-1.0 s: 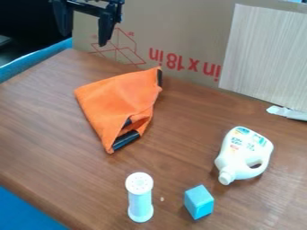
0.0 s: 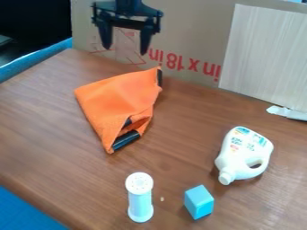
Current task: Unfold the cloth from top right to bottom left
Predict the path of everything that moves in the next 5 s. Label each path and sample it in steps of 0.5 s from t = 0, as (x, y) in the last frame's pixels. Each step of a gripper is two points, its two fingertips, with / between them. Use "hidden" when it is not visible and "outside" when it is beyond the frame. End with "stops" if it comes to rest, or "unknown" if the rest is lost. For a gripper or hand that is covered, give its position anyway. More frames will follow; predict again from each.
orange cloth: (121, 106) (121, 106) (121, 106) (121, 106) (120, 106) (117, 106) (116, 100) (110, 103) (91, 104) (71, 112) (59, 118)
robot gripper: (107, 49)/(143, 55) (128, 58)/(160, 67) (140, 67)/(169, 77) (138, 75)/(165, 85) (139, 79)/(160, 86) (140, 75)/(148, 78) (121, 54)/(128, 55) (74, 69)/(80, 71) (22, 67)/(28, 69) outside outside

